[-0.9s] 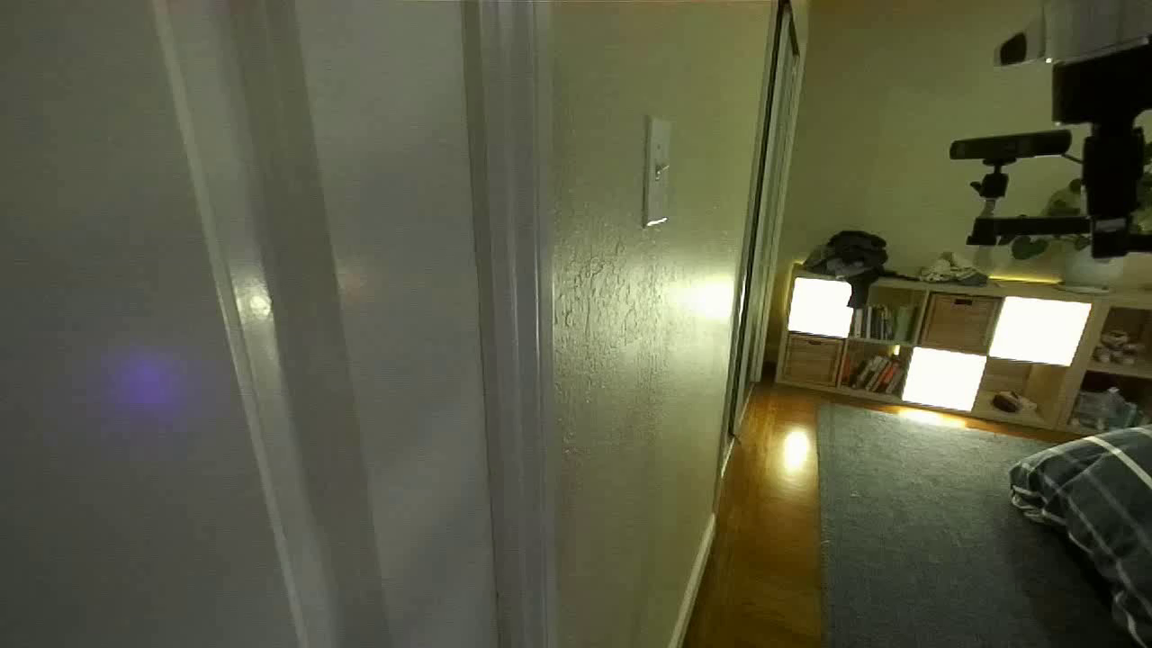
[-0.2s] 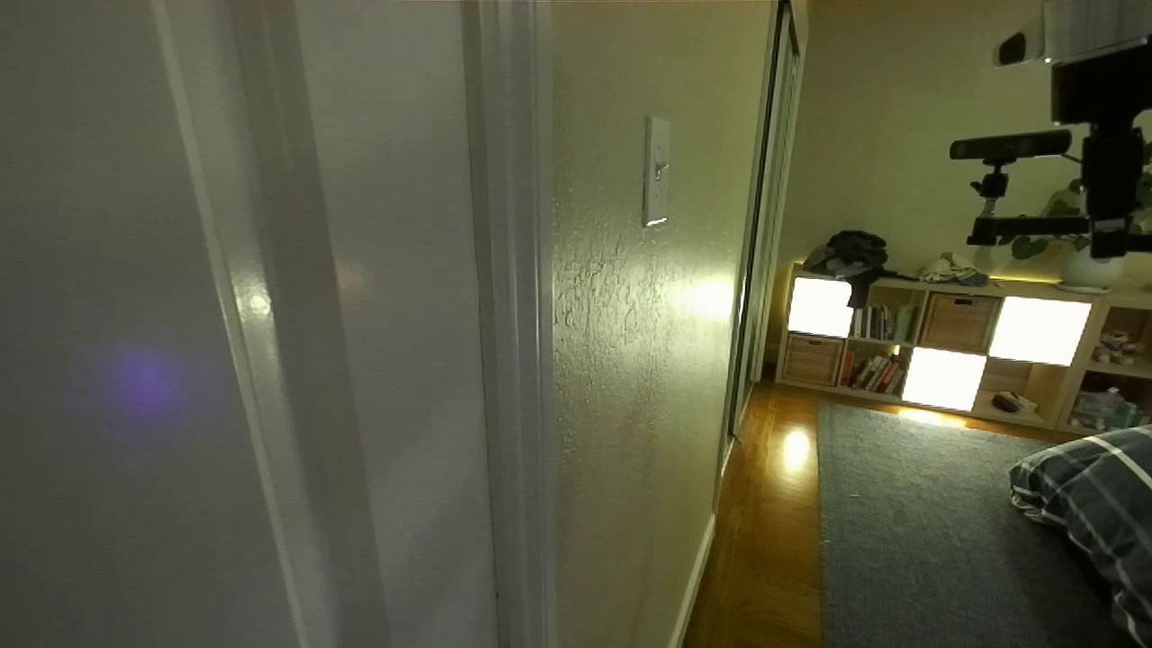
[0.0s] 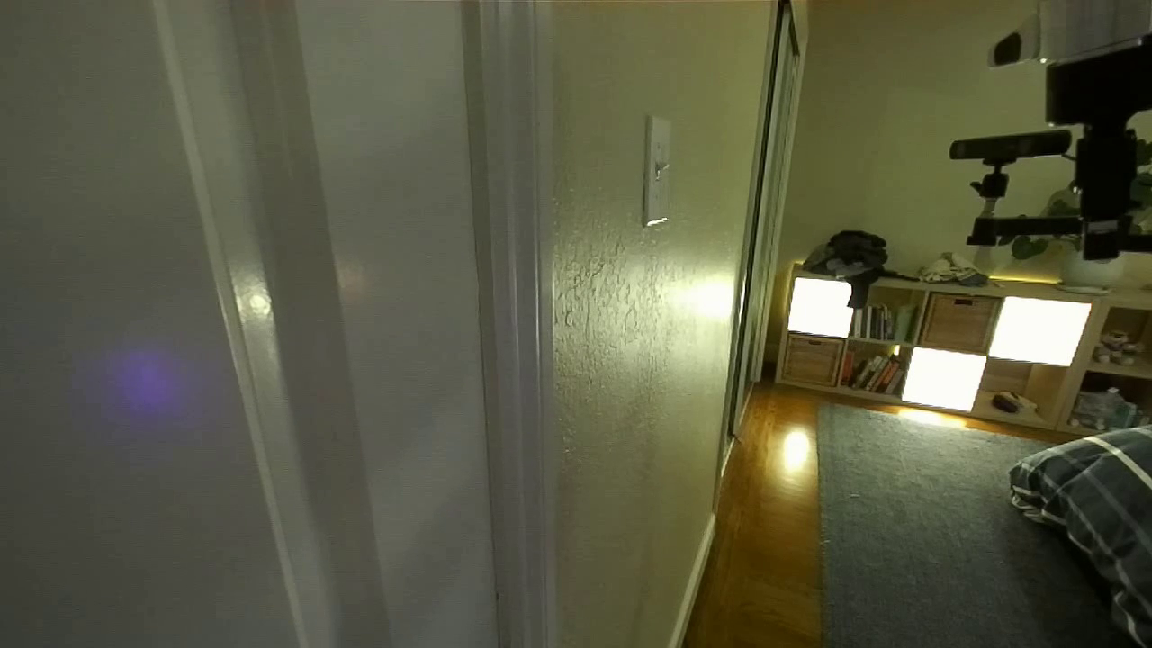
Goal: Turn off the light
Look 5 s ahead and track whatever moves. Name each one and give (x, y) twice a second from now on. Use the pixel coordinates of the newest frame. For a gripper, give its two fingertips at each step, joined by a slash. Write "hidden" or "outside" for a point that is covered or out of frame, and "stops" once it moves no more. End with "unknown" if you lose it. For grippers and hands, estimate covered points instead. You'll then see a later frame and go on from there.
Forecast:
gripper: (1097, 229)/(1098, 260) (993, 248)/(985, 272) (888, 241)/(870, 254) (875, 238)/(858, 250) (827, 227)/(804, 229) (754, 207)/(740, 207) (699, 172)/(697, 172) (670, 154)/(668, 153) (666, 160)/(664, 160) (671, 180)/(668, 180) (694, 201)/(692, 201)

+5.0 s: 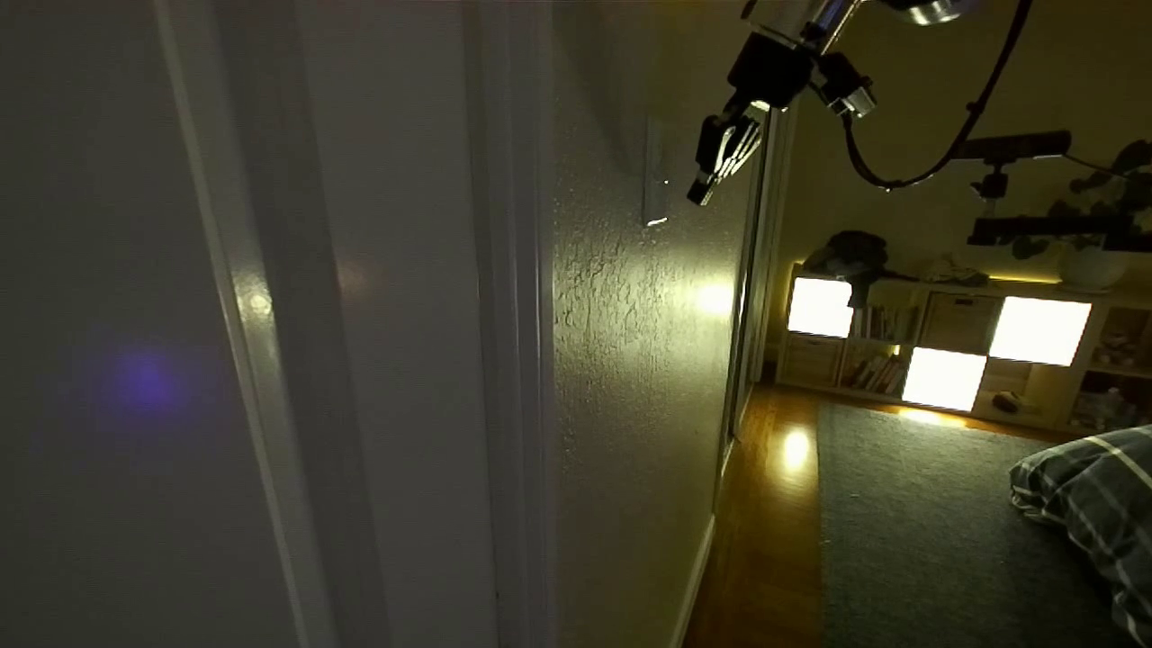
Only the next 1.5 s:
gripper: (694, 201)/(692, 201) (779, 240)/(778, 240) (822, 274)/(818, 277) (850, 270)/(841, 275)

